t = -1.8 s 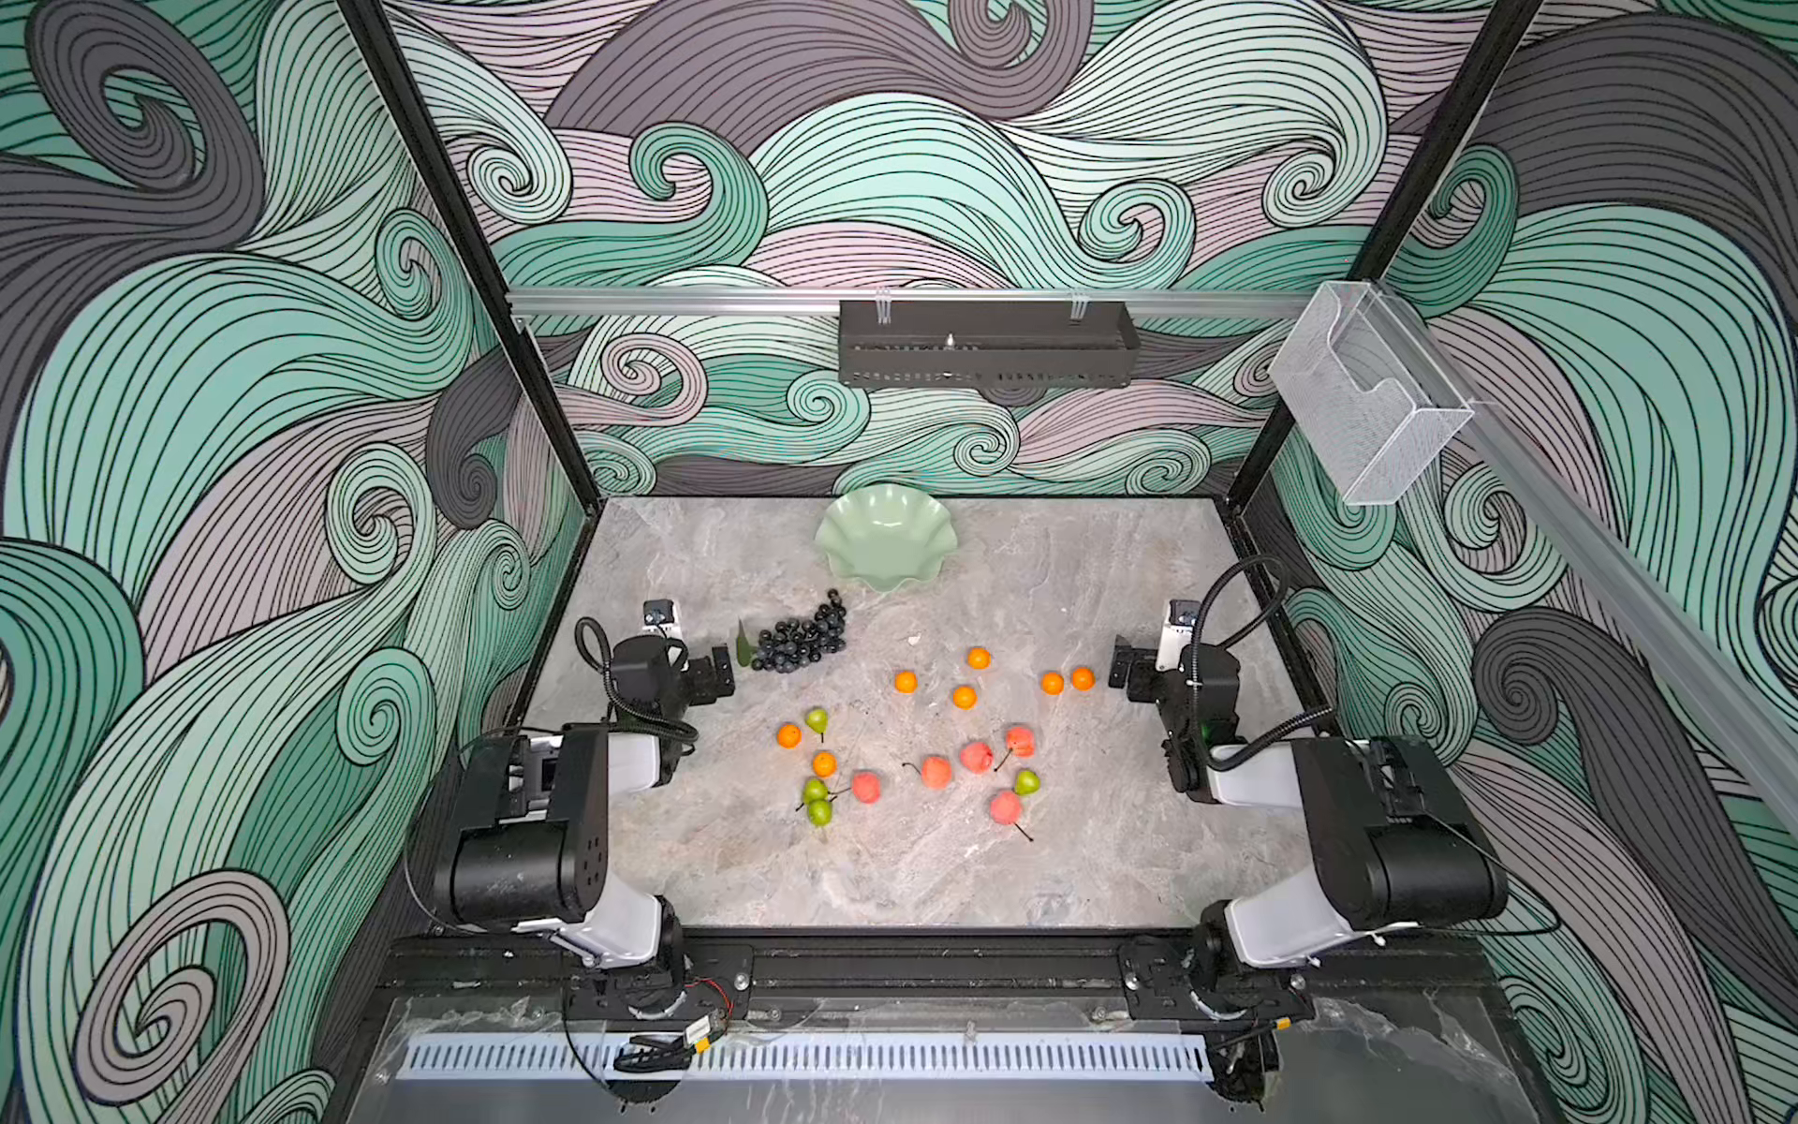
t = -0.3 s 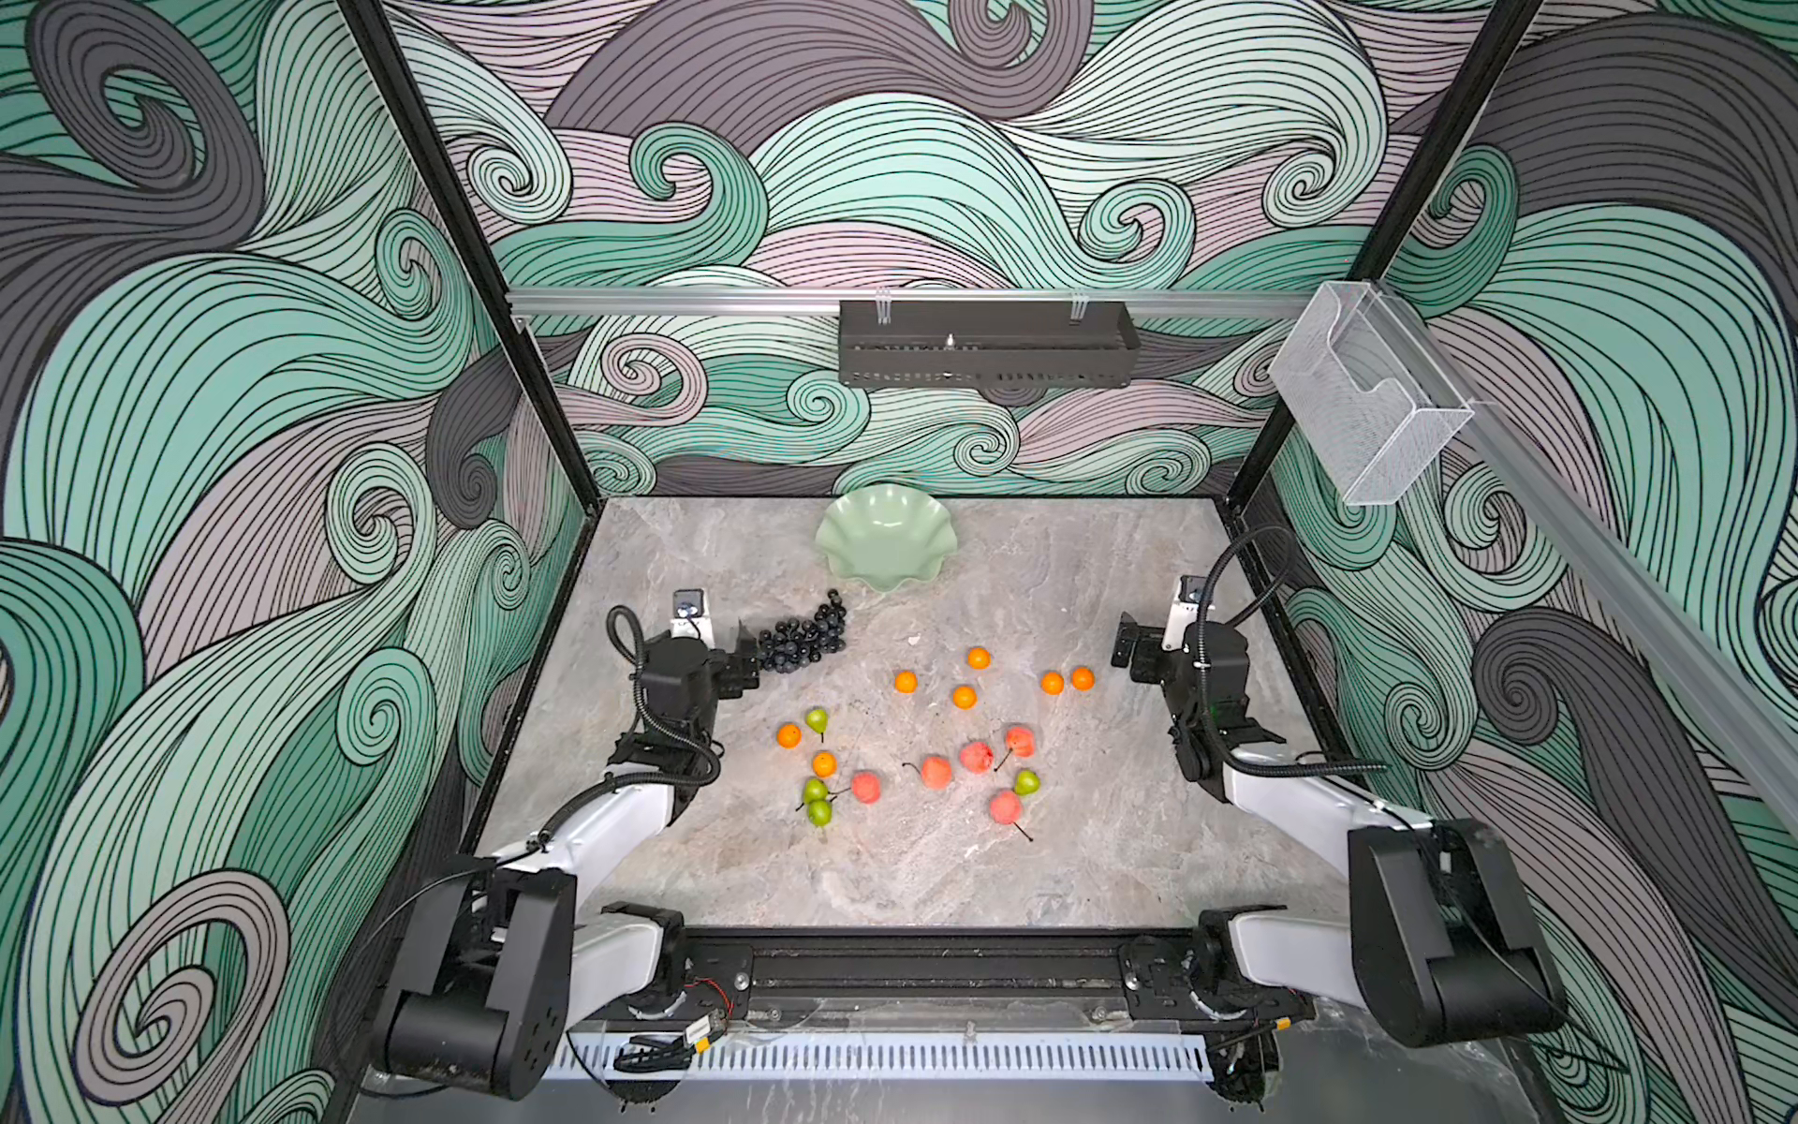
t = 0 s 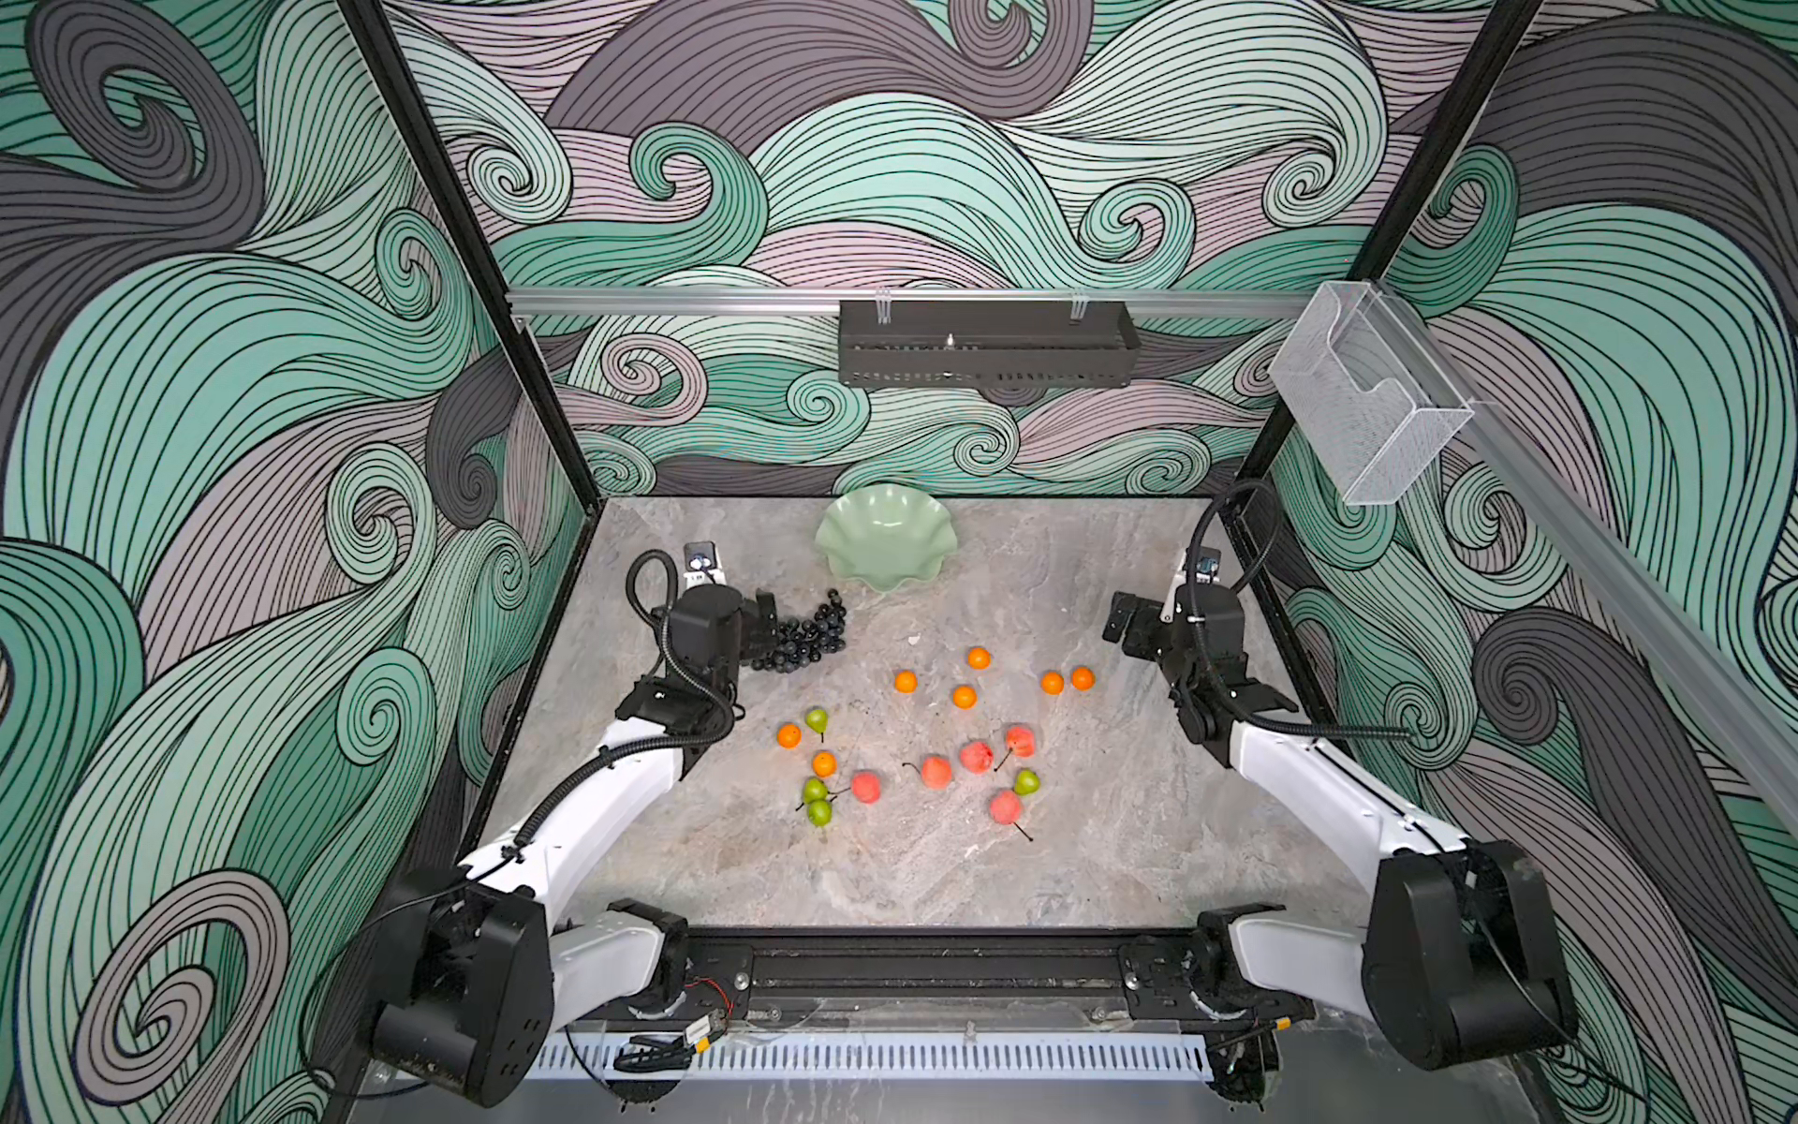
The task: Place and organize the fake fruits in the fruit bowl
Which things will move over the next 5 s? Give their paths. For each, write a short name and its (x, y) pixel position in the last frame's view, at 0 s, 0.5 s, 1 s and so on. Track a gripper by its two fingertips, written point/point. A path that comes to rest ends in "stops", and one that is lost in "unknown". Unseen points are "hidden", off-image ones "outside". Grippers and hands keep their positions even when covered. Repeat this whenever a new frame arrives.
green scalloped fruit bowl: (885, 534) (885, 534) (885, 534) (885, 534) (888, 536) (891, 538) (893, 540) (942, 571) (971, 598) (966, 600) (955, 593)
robot's left gripper: (682, 604)/(757, 594) (668, 614)/(738, 584) (760, 602)/(819, 581) (802, 576)/(858, 559) (805, 573)/(861, 557) (806, 574)/(862, 558) (817, 580)/(873, 565) (867, 610)/(924, 605) (900, 641)/(959, 643) (864, 642)/(927, 640) (825, 638)/(887, 628)
robot's right gripper: (1115, 597)/(1184, 612) (1008, 599)/(1060, 621) (932, 574)/(970, 593) (929, 561)/(955, 575) (930, 556)/(940, 562) (934, 556)/(936, 557) (945, 564)/(946, 564) (996, 599)/(997, 600) (1030, 641)/(1031, 641) (1017, 628)/(1018, 628) (1011, 625)/(1024, 633)

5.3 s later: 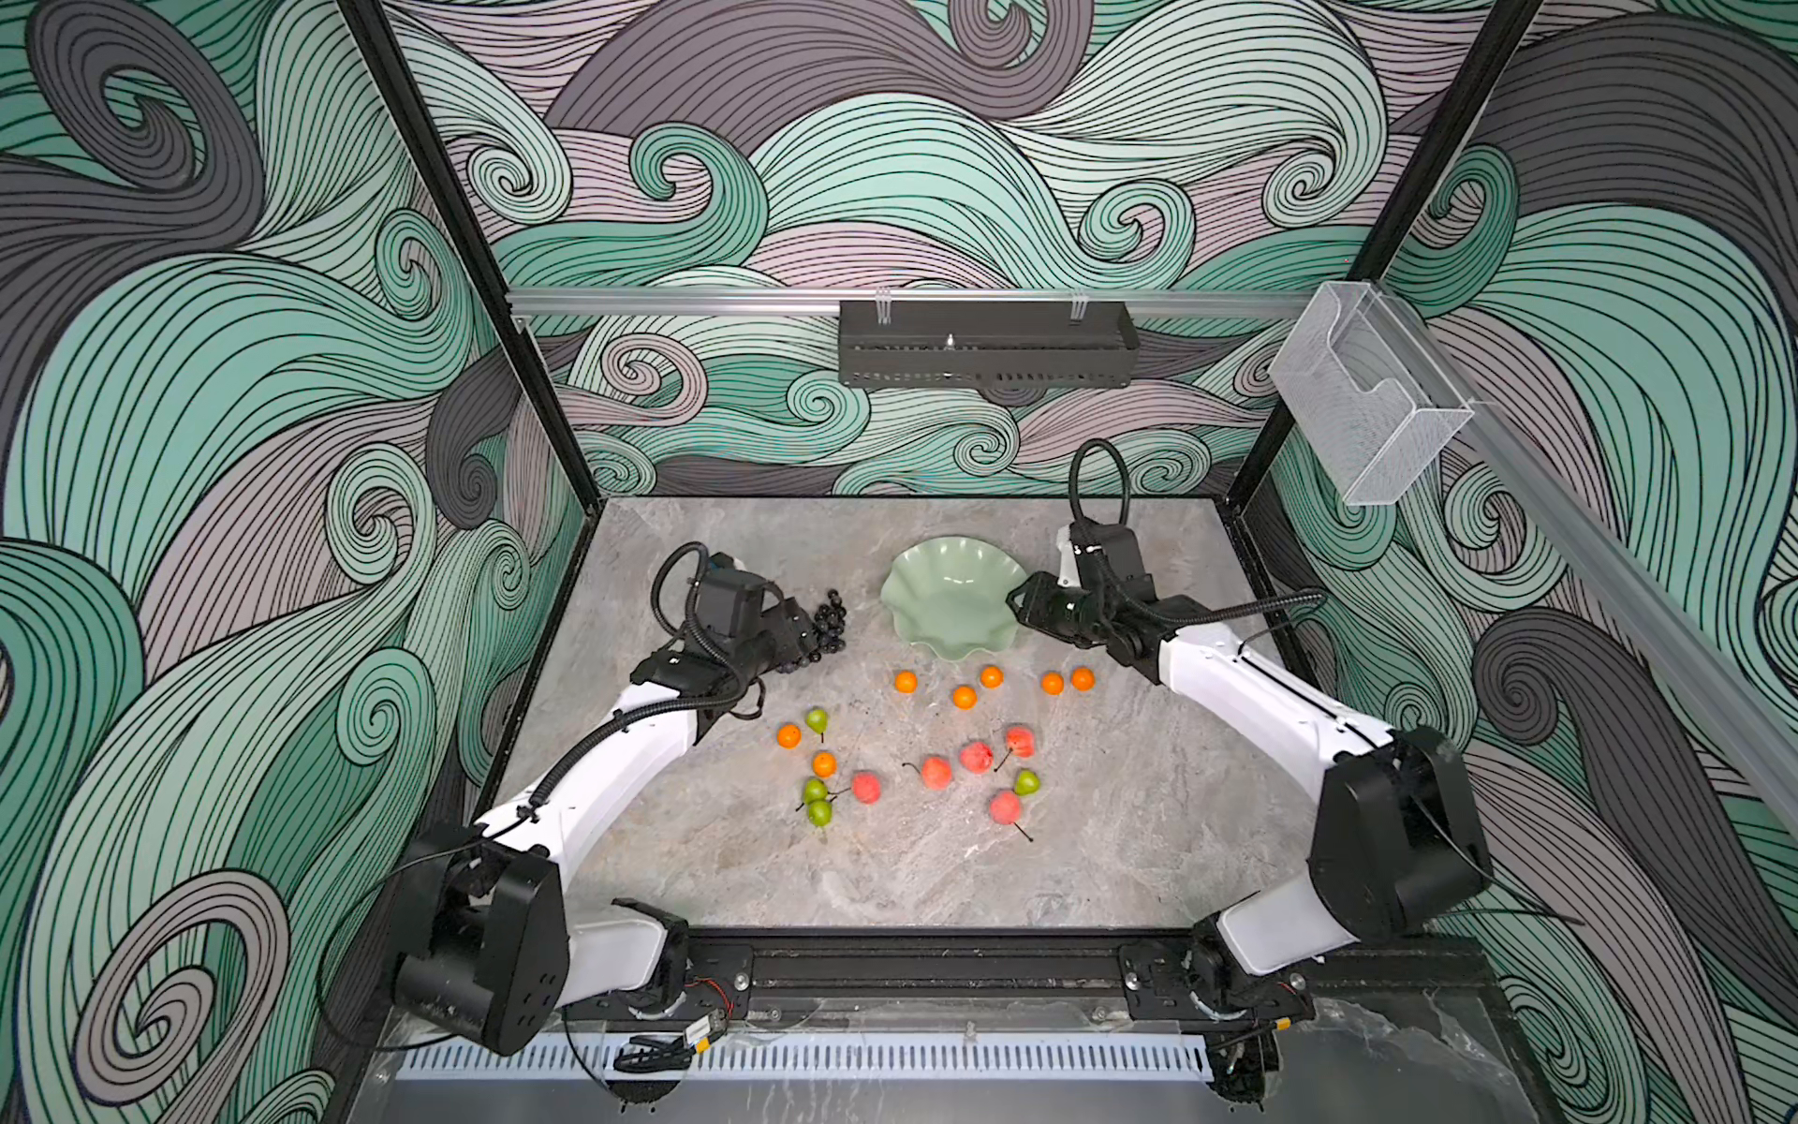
robot's left gripper: (758, 641)/(807, 617) (717, 664)/(740, 637) (731, 659)/(750, 633) (731, 662)/(753, 631) (726, 655)/(753, 620) (734, 660)/(756, 633) (741, 664)/(758, 644) (748, 661)/(761, 645) (756, 651)/(764, 641) (761, 646)/(764, 641) (752, 601)/(756, 597)
robot's right gripper: (1006, 599)/(1026, 607) (874, 621)/(896, 612) (881, 627)/(905, 616) (884, 627)/(908, 616) (884, 628)/(908, 617) (885, 627)/(909, 617) (889, 630)/(913, 619) (890, 631)/(915, 620) (891, 633)/(916, 622) (893, 637)/(917, 626) (918, 628)/(946, 621)

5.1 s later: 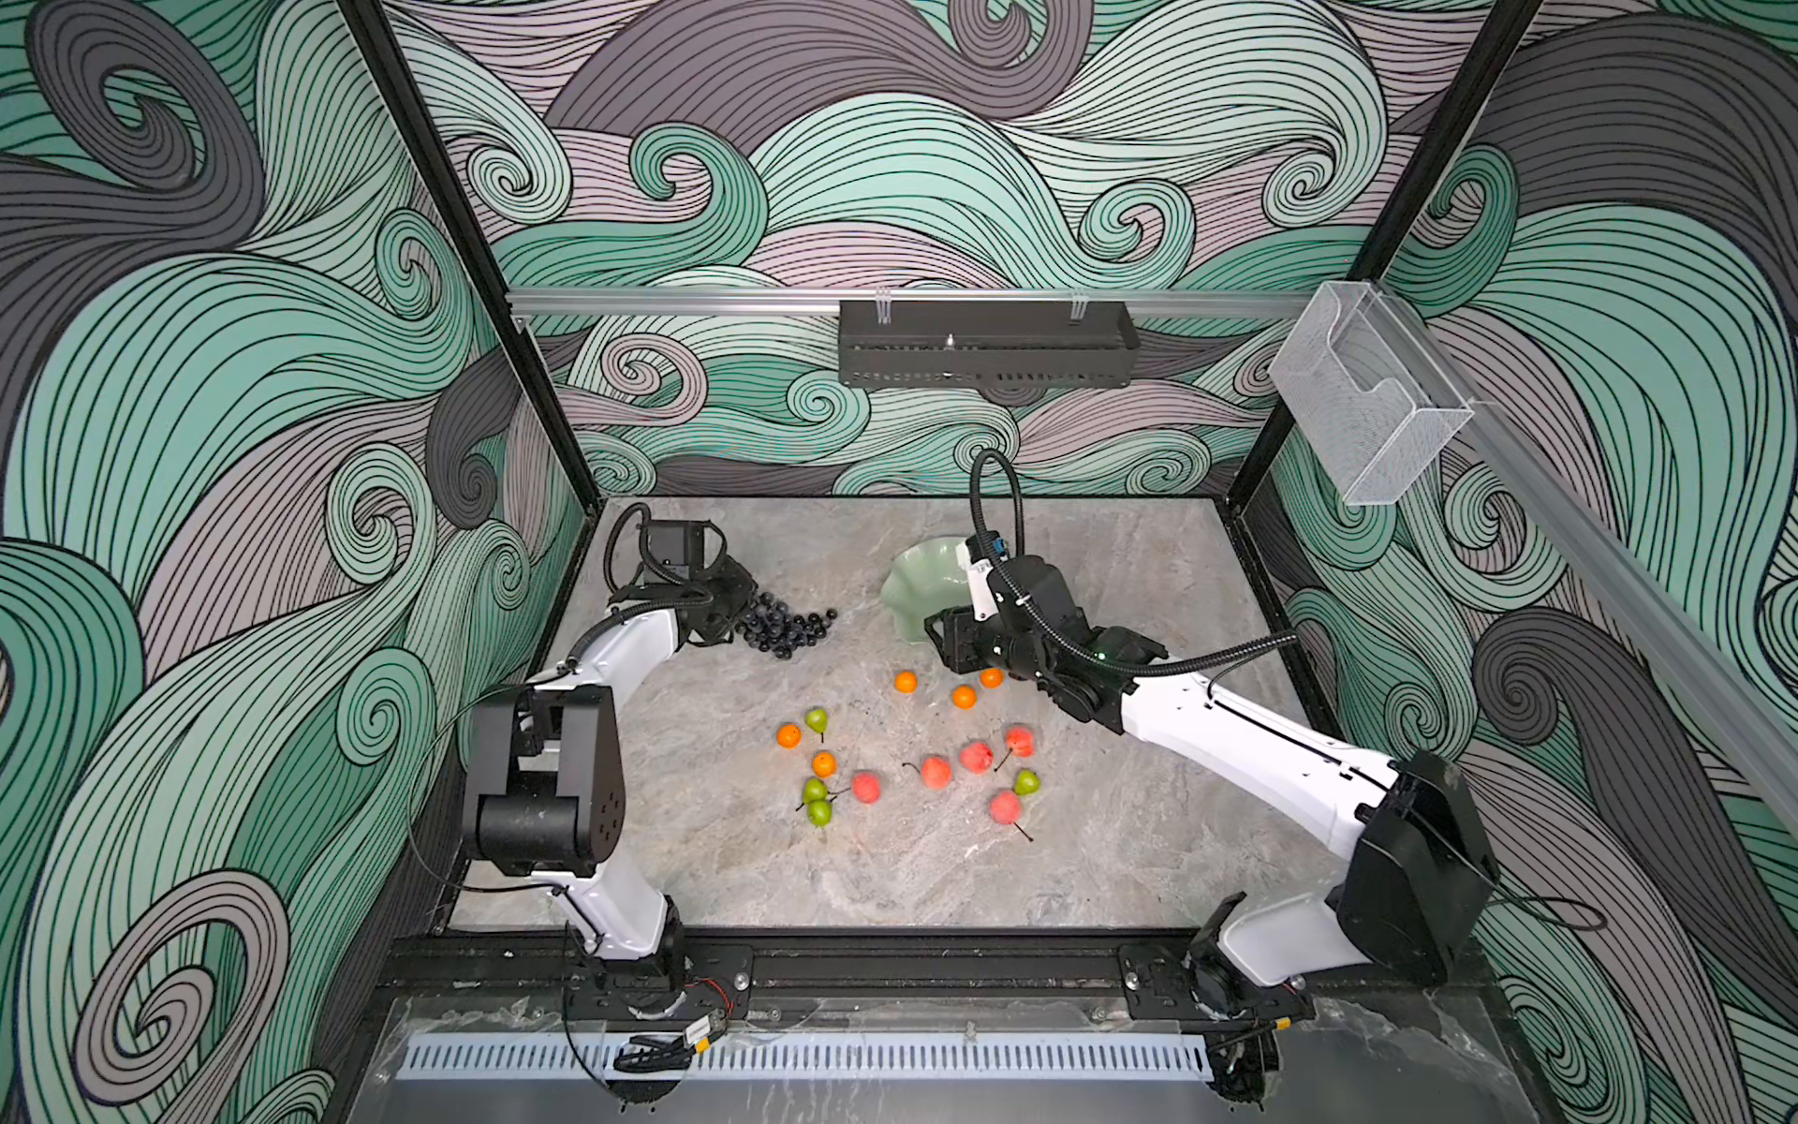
dark grape bunch: (781, 624) (764, 596) (818, 528) (868, 543) (919, 558) (969, 573) (950, 607) stops
robot's left gripper: (751, 595)/(755, 591) (756, 559)/(760, 556) (811, 488)/(815, 486) (922, 482)/(926, 480) (981, 513)/(985, 512) (979, 535)/(983, 534) (943, 566)/(947, 565) (919, 576)/(924, 574) (902, 574)/(926, 567) (874, 610)/(905, 603) (901, 709)/(935, 712)
robot's right gripper: (924, 625)/(953, 620) (929, 610)/(960, 608) (956, 578)/(991, 580) (1024, 563)/(1063, 572) (1051, 586)/(1097, 599) (1053, 590)/(1101, 604) (1045, 596)/(1092, 610) (1039, 601)/(1085, 617) (1038, 610)/(1082, 625) (1021, 681)/(1068, 689) (1015, 744)/(1061, 747)

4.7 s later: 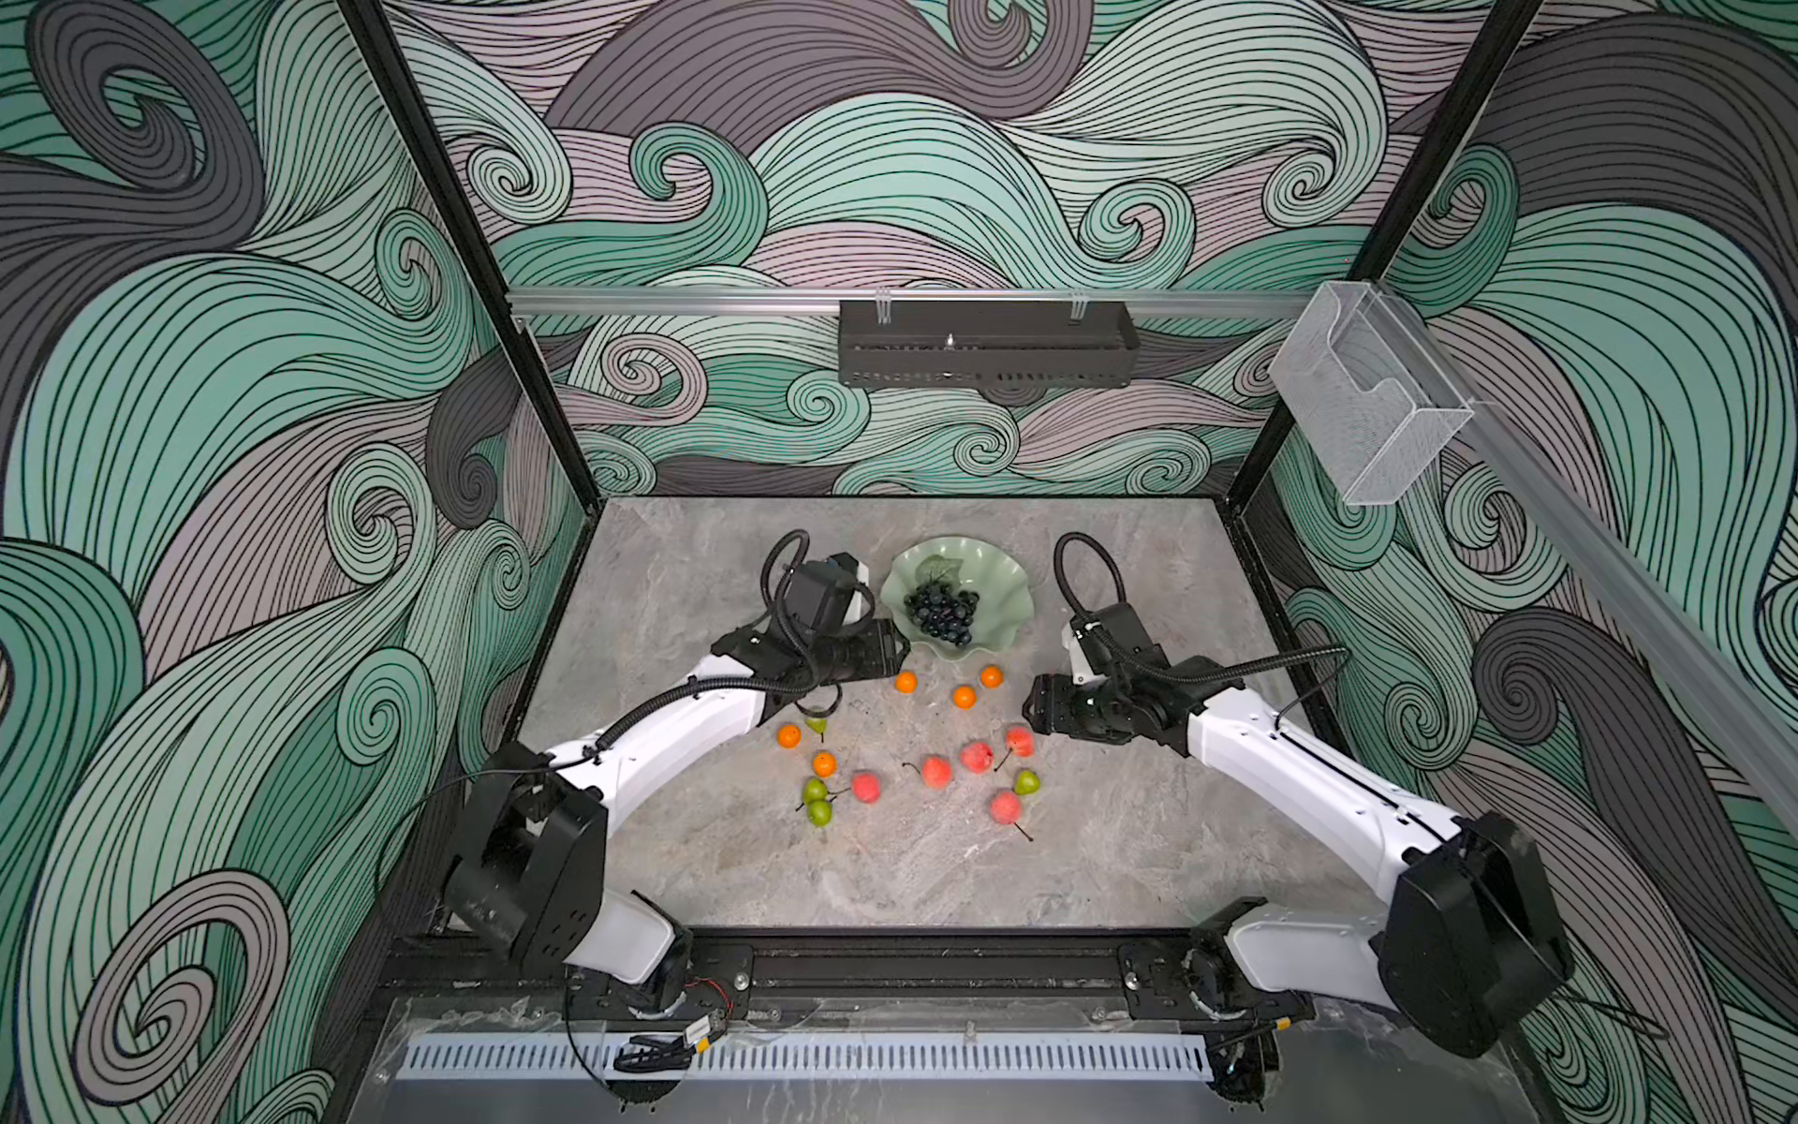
pink-red fruit: (1020, 742) hidden hidden hidden (992, 719) (971, 722) (955, 722) (948, 720) (947, 722) hidden hidden
robot's left gripper: (877, 651)/(910, 646) (911, 731)/(944, 738) (919, 735)/(949, 744) (916, 737)/(945, 746) (913, 737)/(943, 747) (887, 724)/(916, 726) (870, 726)/(896, 724) stops
robot's right gripper: (1023, 712)/(1068, 719) (1016, 746)/(1062, 750) (1002, 750)/(1033, 754) (1000, 754)/(1020, 758) (1004, 747)/(1026, 751) (993, 726)/(1015, 730) (966, 735)/(991, 736) (948, 737)/(978, 733) (947, 743)/(974, 736) stops

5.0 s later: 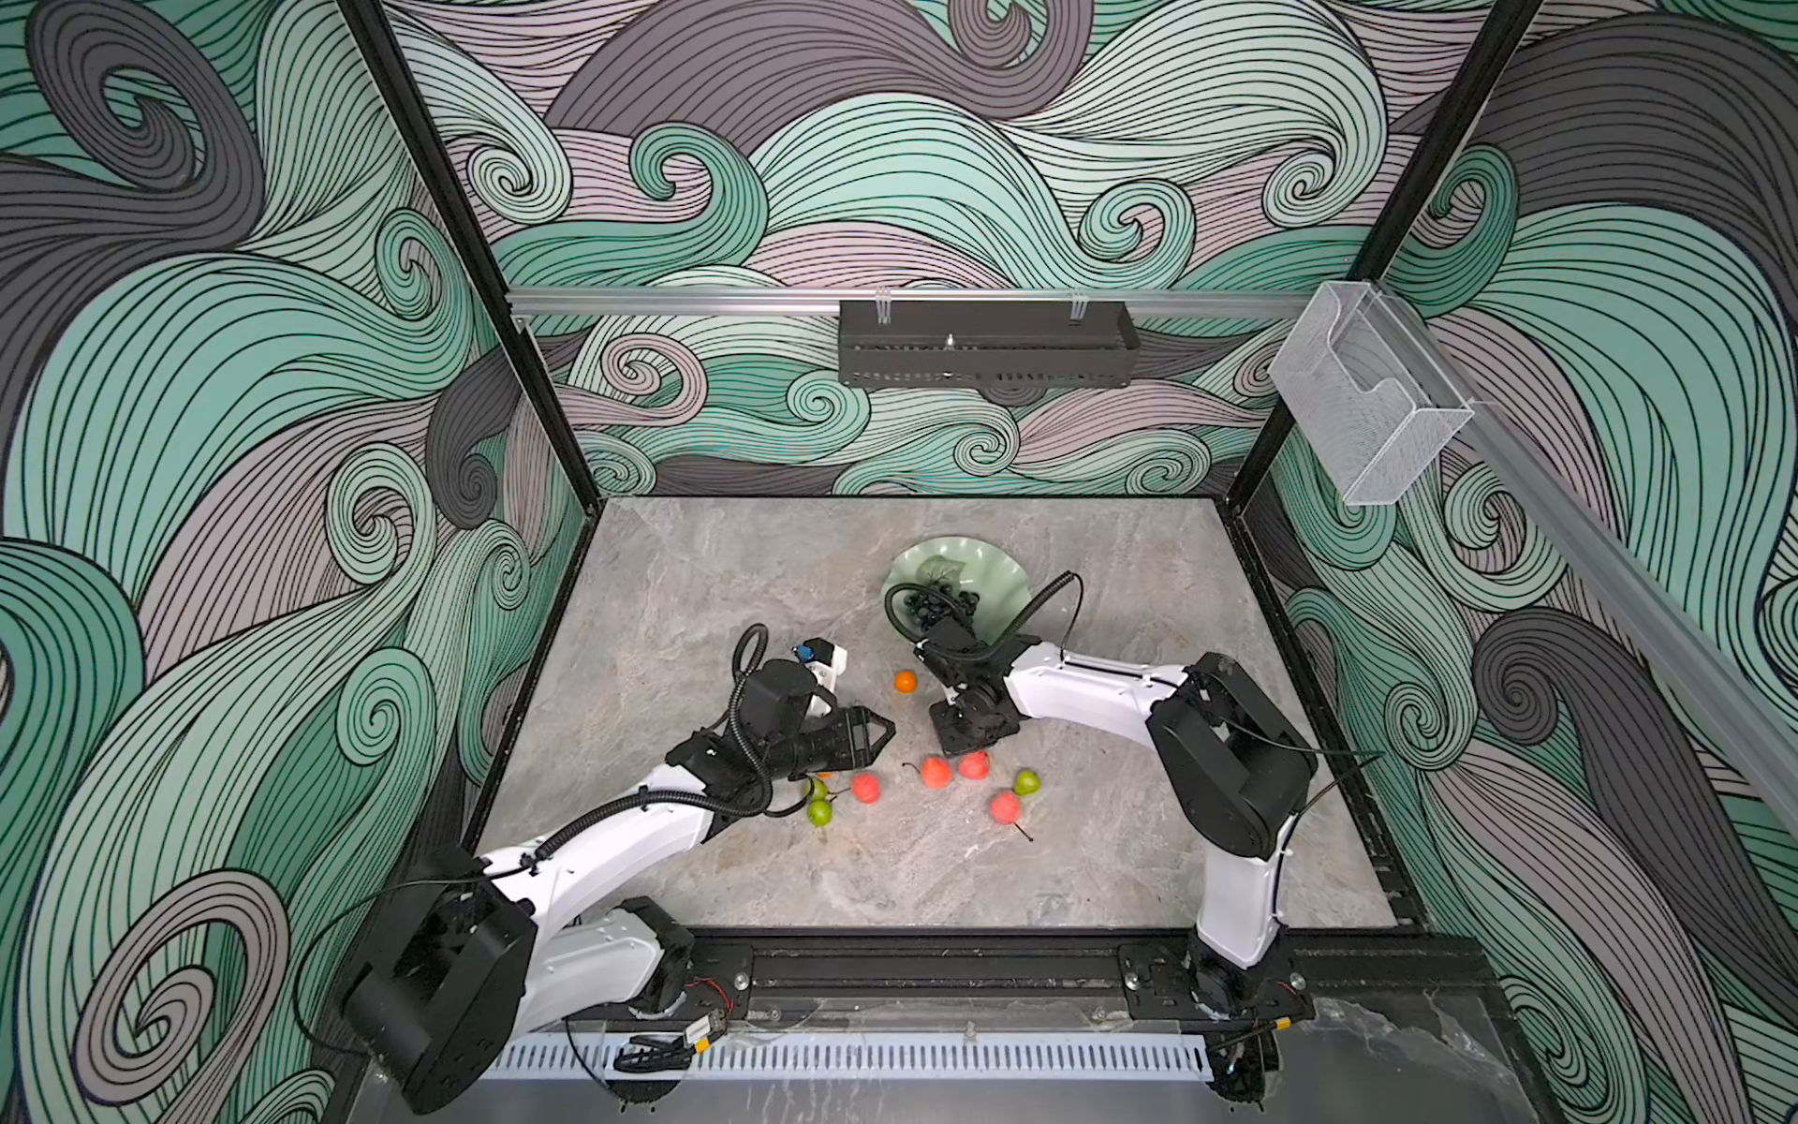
robot's left gripper: (868, 732)/(894, 729) (893, 722)/(920, 722) (930, 698)/(955, 697) (925, 644)/(950, 639) (923, 627)/(947, 622) (921, 632)/(945, 626) (909, 636)/(934, 632) (901, 731)/(928, 734) (899, 802)/(928, 808) (891, 803)/(921, 808) (882, 796)/(911, 800)
robot's right gripper: (961, 740)/(961, 740) (988, 730)/(989, 730) (1032, 693)/(1033, 693) (1016, 634)/(1017, 634) (994, 613)/(994, 613) (991, 617)/(996, 617) (1004, 603)/(1014, 604) (1028, 732)/(1040, 732) (1049, 816)/(1067, 814) (1035, 824)/(1050, 821) (1024, 841)/(1038, 837)

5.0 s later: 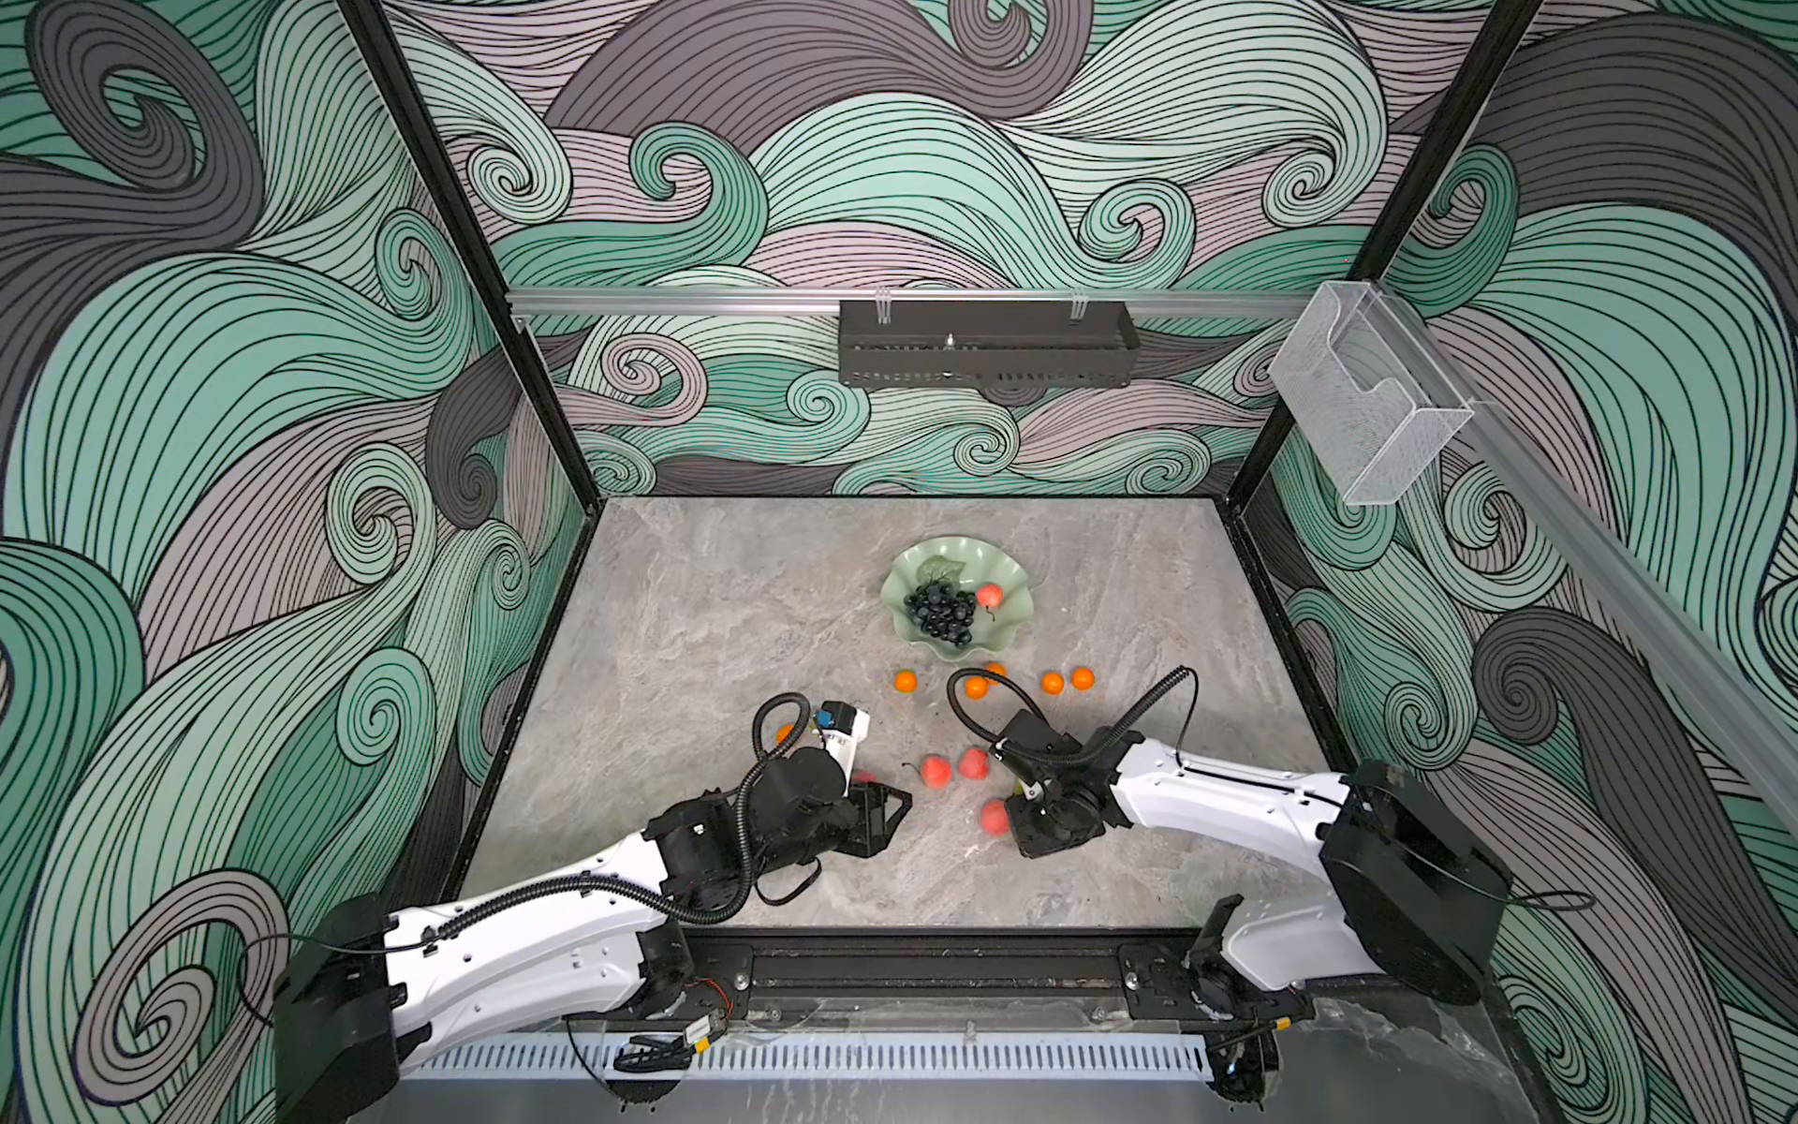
pink-red fruit: (994, 818) (987, 816) (981, 814) (978, 813) (975, 812) (975, 810) (985, 799) (1007, 762) (1027, 686) (1028, 635) hidden
robot's left gripper: (882, 796)/(911, 800) (872, 795)/(902, 799) (869, 788)/(901, 791) (865, 780)/(896, 783) (865, 781)/(896, 784) (865, 781)/(896, 784) (865, 781)/(897, 785) (872, 747)/(911, 753) (859, 684)/(913, 686) (852, 631)/(918, 625) (850, 622)/(909, 609)
robot's right gripper: (1024, 841)/(1038, 837) (1016, 837)/(1028, 834) (1015, 831)/(1027, 827) (1004, 837)/(1020, 831) (992, 838)/(1010, 831) (989, 833)/(999, 829) (1002, 829)/(1003, 829) (1025, 798)/(1026, 798) (1052, 703)/(1053, 702) (1034, 632)/(1035, 631) (1014, 610)/(1015, 610)

